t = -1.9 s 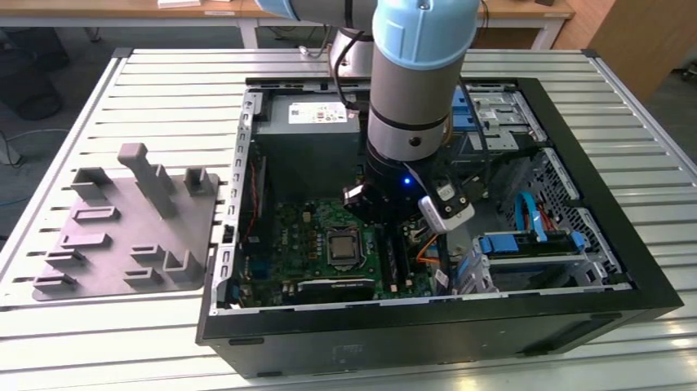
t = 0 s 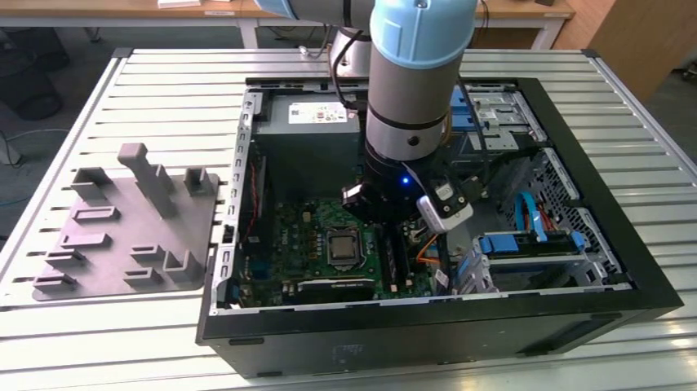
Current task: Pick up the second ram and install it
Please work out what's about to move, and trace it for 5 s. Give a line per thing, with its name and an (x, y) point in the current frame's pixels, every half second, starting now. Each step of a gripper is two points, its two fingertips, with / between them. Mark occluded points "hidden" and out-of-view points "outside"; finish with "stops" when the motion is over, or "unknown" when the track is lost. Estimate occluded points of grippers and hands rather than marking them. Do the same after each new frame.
gripper: (392, 236)/(390, 236) (392, 236)/(390, 236) (392, 237)/(389, 237) (392, 238)/(389, 238) (392, 238)/(389, 239) (394, 238)/(387, 239) (397, 236)/(385, 237) (399, 226)/(386, 227) (395, 216)/(392, 216) stops

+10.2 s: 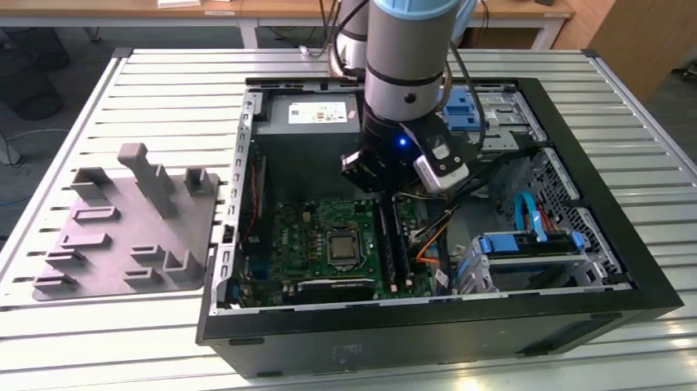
gripper: (389, 209)/(389, 209) (392, 223)/(392, 223) (394, 237)/(394, 237) (397, 250)/(396, 250) (397, 257)/(397, 257) (397, 260)/(397, 260) (398, 263)/(397, 263) (397, 266)/(397, 266) (397, 266)/(397, 266) (398, 264)/(398, 264) (397, 254)/(397, 254)

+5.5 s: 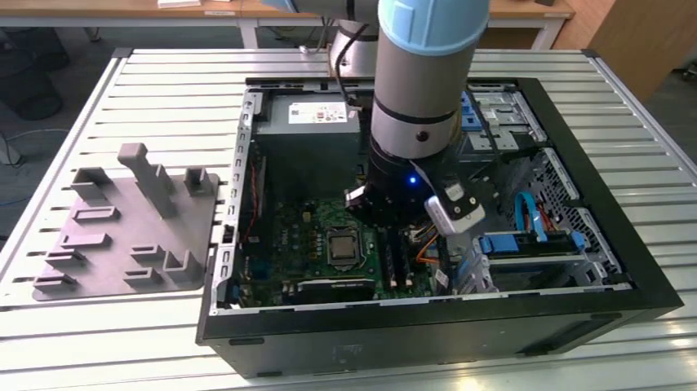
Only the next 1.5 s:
gripper: (395, 239)/(394, 239) (393, 230)/(393, 230) (395, 222)/(395, 222) (397, 215)/(396, 215)

